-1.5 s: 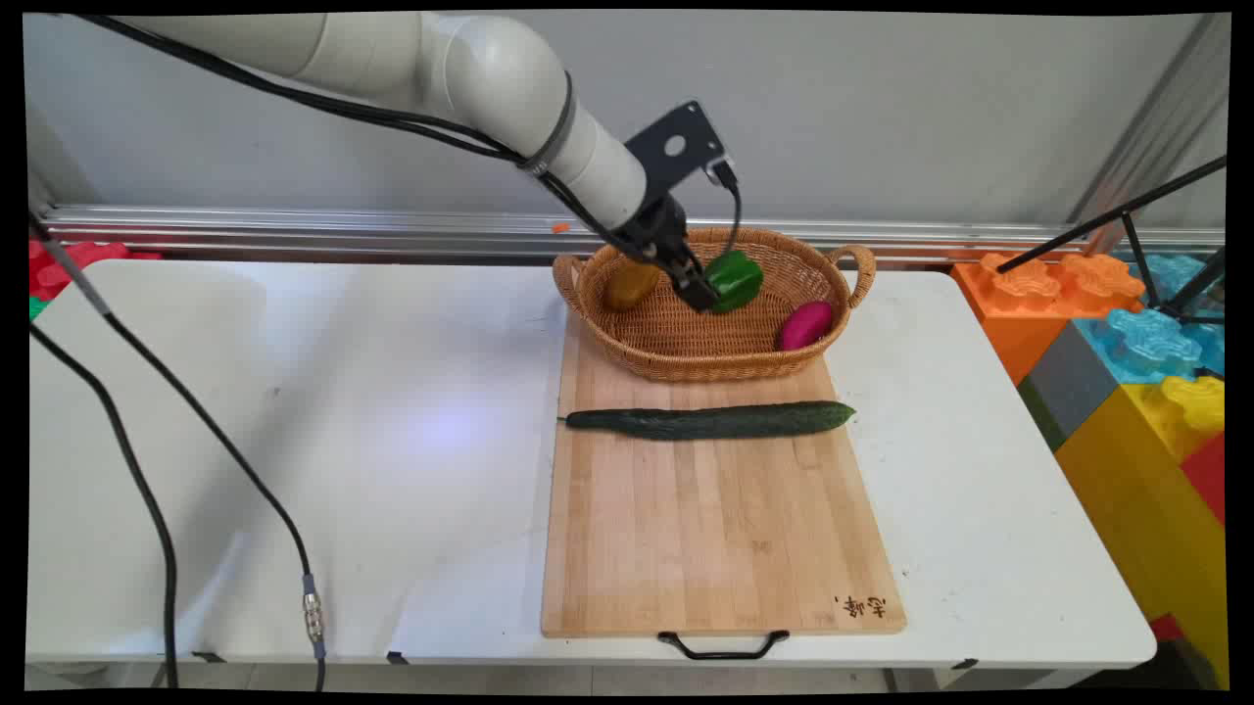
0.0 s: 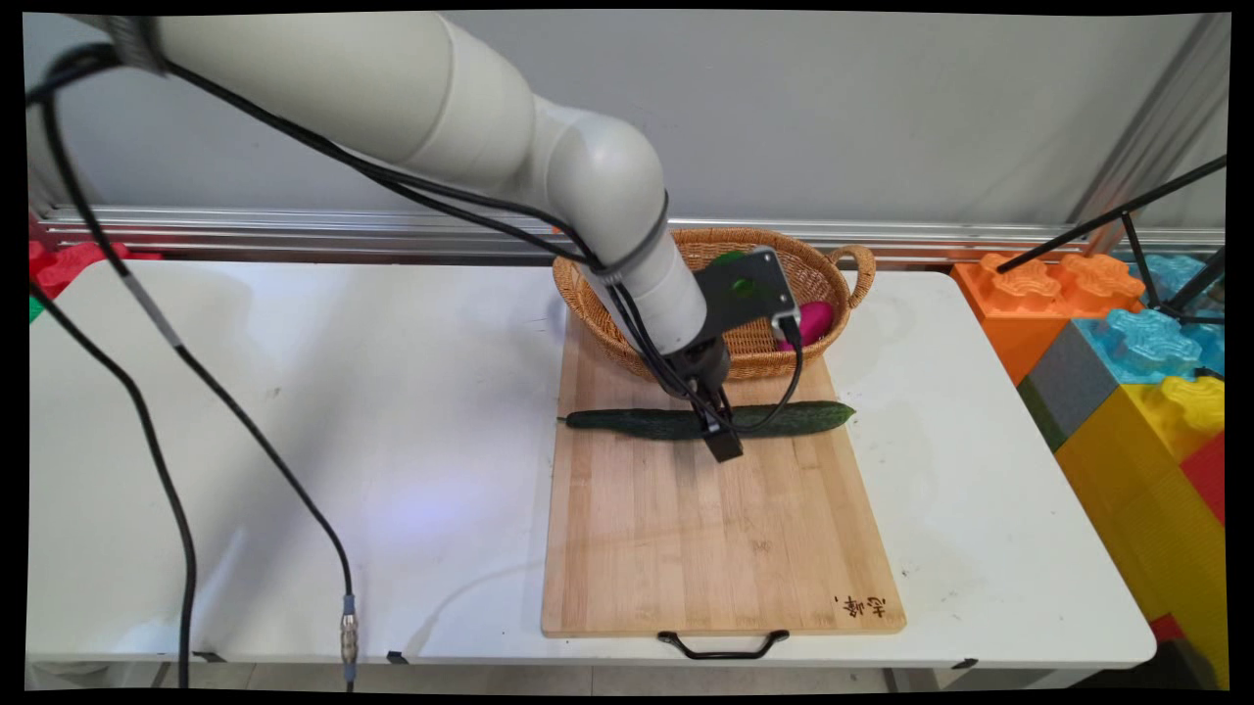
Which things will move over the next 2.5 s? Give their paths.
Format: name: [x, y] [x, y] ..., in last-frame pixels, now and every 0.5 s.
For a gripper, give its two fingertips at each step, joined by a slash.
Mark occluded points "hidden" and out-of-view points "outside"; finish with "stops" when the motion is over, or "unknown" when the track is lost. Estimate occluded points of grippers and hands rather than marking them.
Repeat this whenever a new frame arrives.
green cucumber: [709, 421] [709, 421] [709, 421] [718, 450] [752, 446] [800, 365]
robot gripper: [729, 456]/[717, 396] [731, 470]/[720, 407] [733, 484]/[723, 419] [729, 474]/[725, 440] [762, 474]/[756, 437] [805, 391]/[797, 357]

